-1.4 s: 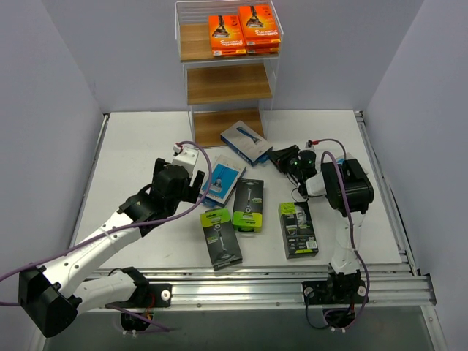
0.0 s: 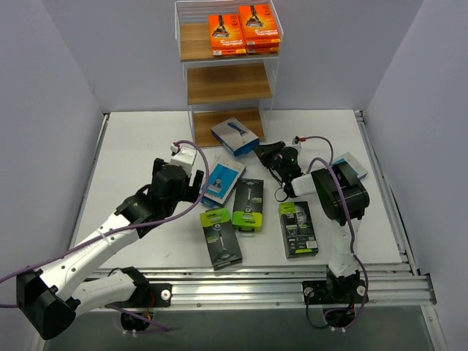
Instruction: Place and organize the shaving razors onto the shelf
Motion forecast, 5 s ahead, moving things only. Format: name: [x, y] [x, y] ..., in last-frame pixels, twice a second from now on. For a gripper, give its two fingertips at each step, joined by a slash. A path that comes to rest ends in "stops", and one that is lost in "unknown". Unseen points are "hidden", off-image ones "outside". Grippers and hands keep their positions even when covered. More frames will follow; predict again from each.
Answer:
grey razor box with blue edge: [235, 137] [239, 134] [243, 131] [246, 128] [246, 125] stops
robot's right gripper: [254, 146]/[255, 147] [263, 133]/[263, 135] [258, 132]/[258, 134] [258, 138]/[259, 139] [257, 136]/[257, 137] [259, 139]/[259, 140] [258, 137]/[258, 138] [257, 139]/[257, 141] [258, 137]/[258, 141] [258, 134]/[257, 143] [257, 130]/[257, 147]

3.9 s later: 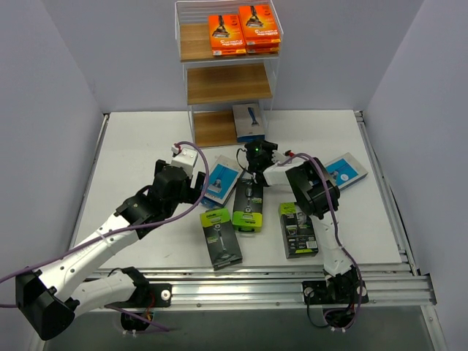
robot's left gripper: [171, 178]/[197, 186] [170, 178]/[196, 186] [169, 177]/[195, 185] [167, 177]/[194, 184] [163, 176]/[189, 183] [159, 175]/[185, 182] [159, 175]/[186, 182] [161, 176]/[187, 184] stops
robot's right gripper: [258, 137]/[258, 141] [258, 135]/[257, 143] [257, 132]/[257, 147] [260, 125]/[260, 144] [261, 127]/[269, 146] [299, 159]/[318, 172] [322, 185]/[337, 202] [328, 202]/[334, 220] [331, 200]/[334, 217] [327, 197]/[329, 211] [324, 191]/[325, 203]

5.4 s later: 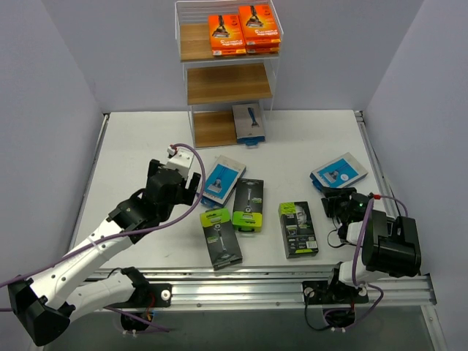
blue and white razor box: [339, 173] [340, 170] [340, 170] [340, 170] [340, 168] [339, 163] [311, 156] [289, 170] [280, 181] [276, 187] [275, 189]
robot's left gripper: [163, 176]/[189, 185] [165, 176]/[191, 185] [165, 176]/[191, 186] [167, 177]/[193, 186] [169, 178]/[195, 188] [170, 177]/[195, 187] [173, 179]/[198, 189] [182, 183]/[207, 192] [223, 196]/[241, 193] [244, 203]/[256, 192] [255, 211]/[266, 198]
robot's right gripper: [323, 188]/[323, 198] [319, 183]/[319, 190] [312, 180]/[312, 188] [316, 178]/[316, 186] [316, 178]/[315, 183] [316, 174]/[315, 176] [296, 164]/[296, 165] [285, 172]/[285, 173] [277, 192]/[277, 193] [275, 198]/[275, 199] [274, 204]/[274, 205]

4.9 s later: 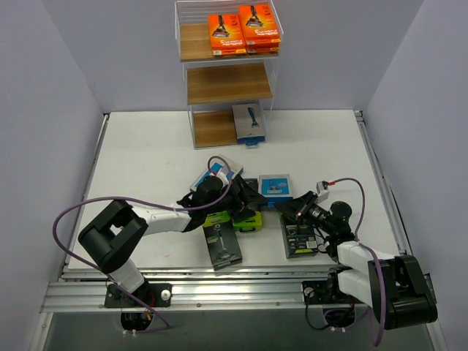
blue and white razor box: [275, 189] [275, 190] [275, 187] [273, 183] [254, 179] [215, 164] [211, 155] [214, 146] [217, 136] stops
robot's left gripper: [255, 212]/[266, 199] [260, 207]/[270, 194] [264, 201]/[269, 193] [261, 200]/[267, 194] [242, 192]/[248, 188] [204, 181]/[209, 176] [200, 172]/[206, 166] [205, 160]/[210, 154] [208, 149]/[213, 144] [210, 146]/[216, 141] [210, 145]/[215, 141]
robot's right gripper: [274, 204]/[274, 205] [274, 204]/[274, 204] [274, 204]/[274, 205] [274, 209]/[274, 210] [272, 209]/[274, 213] [273, 212]/[278, 217] [275, 213]/[282, 217] [273, 209]/[280, 213] [272, 203]/[279, 207] [271, 199]/[277, 202] [272, 197]/[277, 201]

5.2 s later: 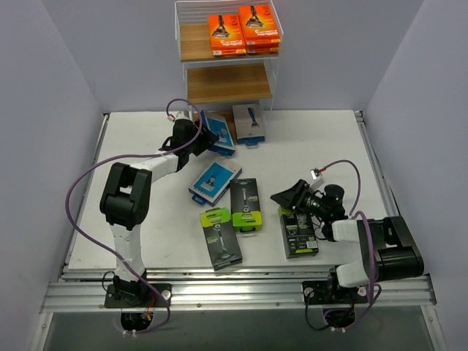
blue and white razor box: [216, 181] [216, 181] [216, 181] [216, 181] [223, 183] [233, 187] [239, 189] stops
black and green razor box: [246, 205] [246, 205] [246, 205] [246, 205] [249, 206] [258, 209] [263, 211] stops
robot's left gripper: [208, 145]/[218, 138] [203, 150]/[217, 140] [198, 157]/[214, 149] [188, 177]/[206, 172] [200, 184]/[214, 182] [219, 190]/[233, 190] [209, 190]/[231, 191] [177, 171]/[197, 161] [161, 150]/[182, 142] [149, 150]/[173, 144] [144, 150]/[168, 143]
robot's right gripper: [272, 197]/[277, 200] [272, 197]/[277, 200] [276, 200]/[282, 204] [280, 203]/[288, 205] [282, 208]/[290, 211] [283, 210]/[291, 213] [283, 206]/[290, 210] [281, 194]/[285, 198] [249, 178]/[253, 183] [224, 161]/[228, 167] [218, 158]/[222, 163]

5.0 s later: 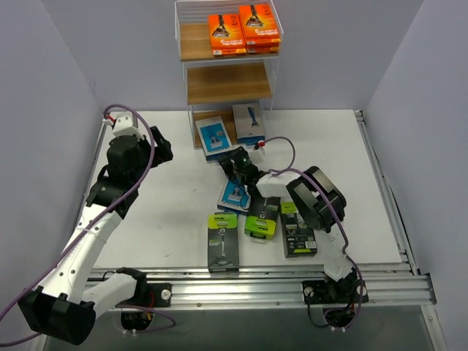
blue and white razor box: [214, 137] [214, 137] [214, 136] [215, 133] [221, 133] [222, 131] [222, 128] [222, 126] stops
robot's left gripper: [144, 150]/[168, 143] [146, 151]/[170, 143] [150, 151]/[174, 145] [151, 153]/[176, 146] [152, 153]/[176, 147] [155, 154]/[179, 148] [159, 156]/[183, 150] [160, 158]/[184, 153] stops
robot's right gripper: [218, 158]/[222, 164] [215, 159]/[218, 163] [218, 155]/[219, 157] [218, 152]/[218, 153] [222, 152]/[222, 153] [220, 143]/[220, 145] [220, 144]/[220, 145] [221, 144]/[221, 145] [221, 142]/[221, 144] stops

